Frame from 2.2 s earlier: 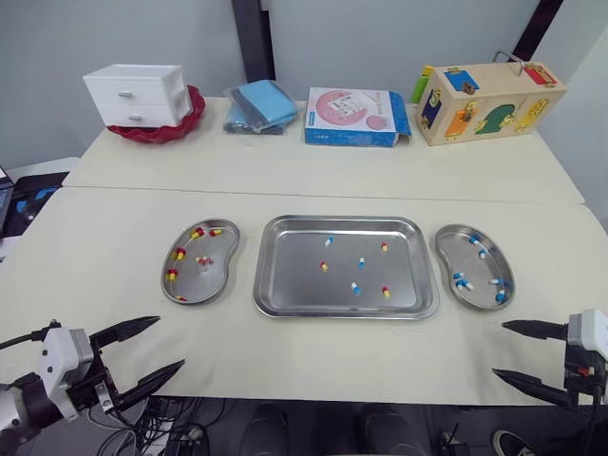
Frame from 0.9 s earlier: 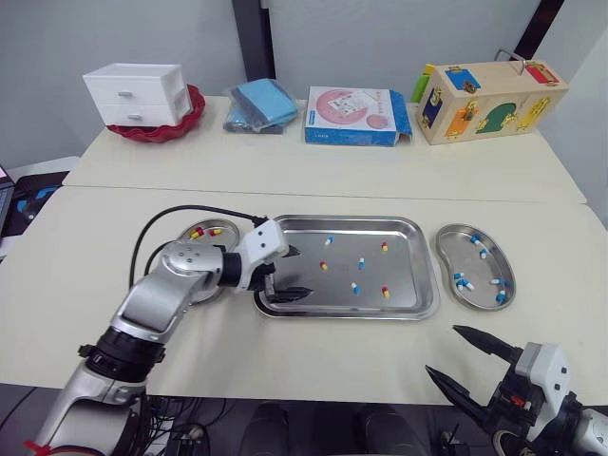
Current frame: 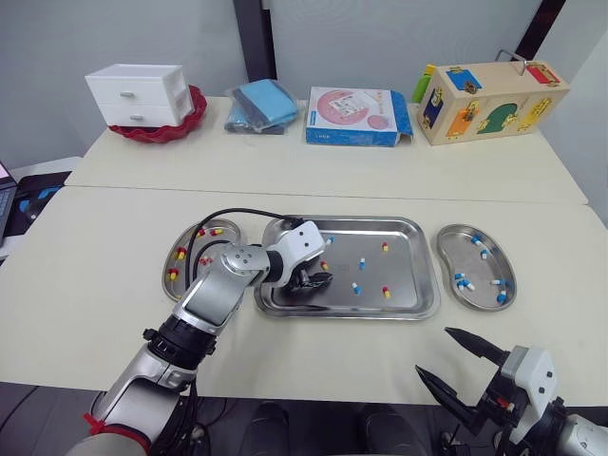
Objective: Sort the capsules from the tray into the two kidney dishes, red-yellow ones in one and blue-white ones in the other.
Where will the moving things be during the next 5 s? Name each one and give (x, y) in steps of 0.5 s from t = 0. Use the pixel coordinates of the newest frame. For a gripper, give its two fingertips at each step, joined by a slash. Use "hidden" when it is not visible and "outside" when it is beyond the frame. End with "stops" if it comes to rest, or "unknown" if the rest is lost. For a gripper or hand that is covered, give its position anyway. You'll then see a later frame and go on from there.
red-yellow capsule: (325, 266) (325, 266) (322, 267) (315, 266) (277, 263) (233, 258) (198, 255) hidden hidden hidden hidden
left gripper: (321, 251)/(333, 276) (321, 254)/(332, 274) (321, 263)/(326, 269) (313, 261)/(318, 267) (274, 257)/(280, 263) (229, 252)/(236, 257) (192, 247)/(204, 255) (187, 242)/(215, 266) (188, 245)/(221, 262) (163, 263)/(194, 285) (132, 286)/(159, 314)
right gripper: (445, 328)/(415, 365) (444, 328)/(414, 365) (441, 328)/(411, 364) (440, 328)/(410, 365) (432, 328)/(407, 370) (423, 329)/(404, 377) (416, 329)/(402, 381) (417, 327)/(403, 378) (419, 328)/(404, 379) (453, 323)/(438, 370) (493, 316)/(479, 359)

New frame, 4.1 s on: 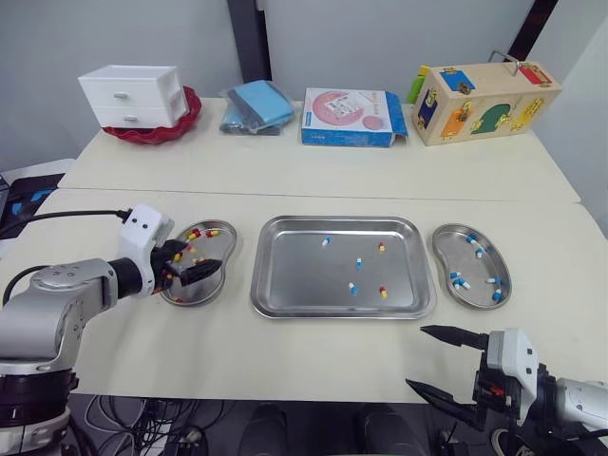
left gripper: (188, 245)/(222, 261) (157, 268)/(187, 291) (125, 290)/(152, 320) (94, 313)/(117, 350) (144, 314)/(170, 353) (193, 315)/(224, 356) (221, 317)/(253, 358) (215, 320)/(248, 359) (208, 322)/(243, 360) (207, 319)/(241, 357) (207, 316)/(241, 353)
right gripper: (420, 329)/(405, 379) (461, 321)/(446, 368) (502, 314)/(488, 356) (542, 307)/(529, 345) (473, 279)/(457, 314) (404, 252)/(384, 283) (357, 235)/(336, 262) (341, 235)/(324, 258) (326, 235)/(311, 254) (322, 237)/(311, 251) (322, 240)/(314, 251)

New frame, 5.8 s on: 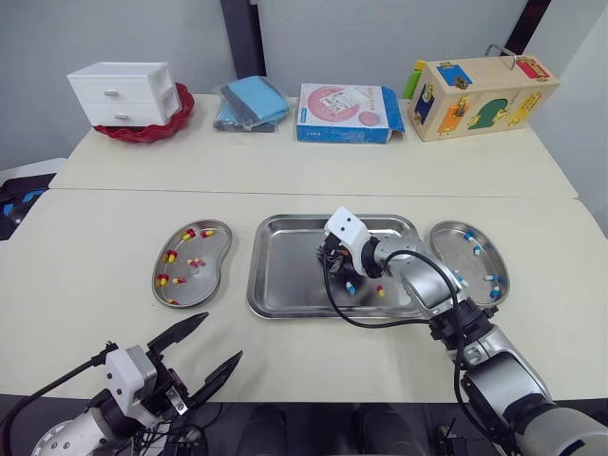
left gripper: (209, 313)/(243, 351) (229, 316)/(256, 365) (258, 326)/(273, 386) (258, 323)/(272, 381) (249, 321)/(265, 378) (230, 318)/(247, 372) (212, 315)/(229, 366) (193, 313)/(211, 360) (218, 310)/(238, 357) (249, 312)/(270, 361) (251, 318)/(272, 369)
right gripper: (323, 244)/(319, 250) (338, 228)/(335, 233) (482, 253)/(478, 256) (492, 254)/(478, 265) (495, 256)/(468, 279) (483, 266)/(462, 296) (471, 276)/(456, 313) (460, 286)/(450, 330) (406, 277)/(392, 317) (360, 271)/(345, 298) (356, 281)/(350, 293)

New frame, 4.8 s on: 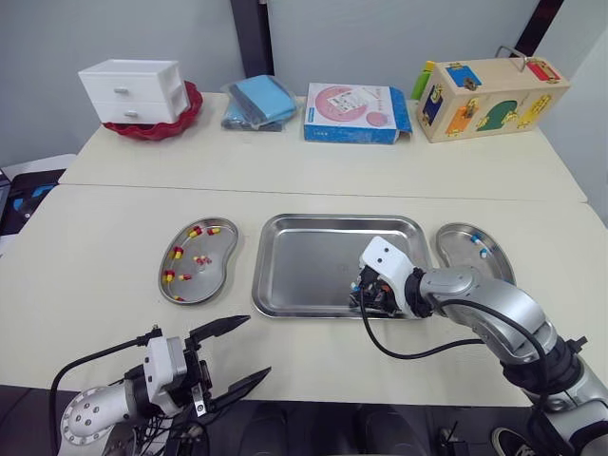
blue-white capsule: (355, 288) (368, 289) (408, 291) (447, 294) (475, 297) (473, 297) (469, 296) hidden hidden hidden hidden
left gripper: (251, 316)/(272, 367) (254, 320)/(274, 372) (262, 321)/(280, 376) (270, 323)/(285, 379) (274, 324)/(288, 381) (262, 318)/(277, 372) (252, 312)/(270, 364) (251, 313)/(270, 364) (250, 317)/(269, 366) stops
right gripper: (358, 277)/(349, 296) (372, 280)/(365, 289) (421, 273)/(410, 283) (470, 267)/(455, 276) (507, 262)/(483, 277) (551, 279)/(525, 307) (562, 273)/(542, 309) (480, 251)/(460, 286) (374, 246)/(351, 271) (362, 253)/(351, 268) (358, 256)/(353, 263)

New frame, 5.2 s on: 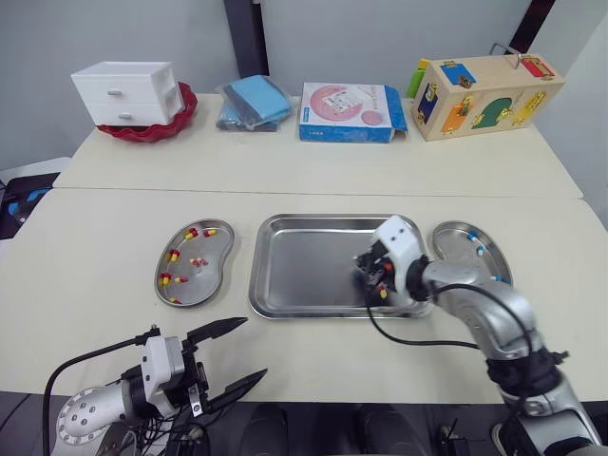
blue-white capsule: hidden (473, 272) (465, 270) stops
left gripper: (248, 319)/(268, 369) (250, 318)/(268, 368) (250, 317)/(267, 368) (249, 318)/(266, 368) (272, 299)/(285, 349) (300, 276)/(308, 324) (329, 253)/(332, 299) (366, 262)/(367, 304) (391, 274)/(391, 309) (392, 279)/(393, 304) (390, 283)/(391, 301)
right gripper: (358, 256)/(354, 261) (474, 253)/(469, 258) (489, 251)/(478, 260) (503, 268)/(482, 295) (488, 285)/(463, 317) (464, 300)/(439, 335) (441, 315)/(415, 353) (441, 324)/(414, 359) (444, 330)/(415, 364) (443, 333)/(414, 367) (444, 335)/(414, 369)

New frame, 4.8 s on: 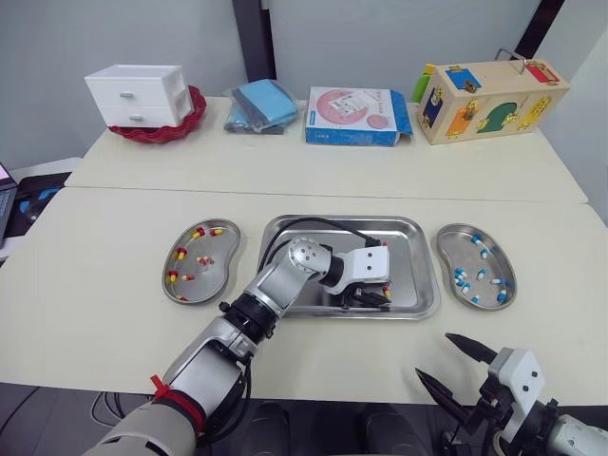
left gripper: (390, 282)/(391, 302) (390, 285)/(391, 298) (388, 287)/(389, 294) (388, 288)/(389, 294) (360, 269)/(361, 275) (270, 246)/(271, 251) (199, 249)/(203, 253) (188, 237)/(214, 258) (185, 236)/(214, 258) (159, 260)/(189, 283) (117, 300)/(146, 325)
right gripper: (445, 333)/(415, 368) (443, 336)/(413, 370) (442, 335)/(412, 369) (442, 333)/(412, 367) (435, 330)/(409, 369) (425, 331)/(407, 379) (422, 320)/(406, 368) (423, 322)/(406, 369) (425, 323)/(408, 370) (451, 323)/(436, 368) (494, 323)/(480, 364)

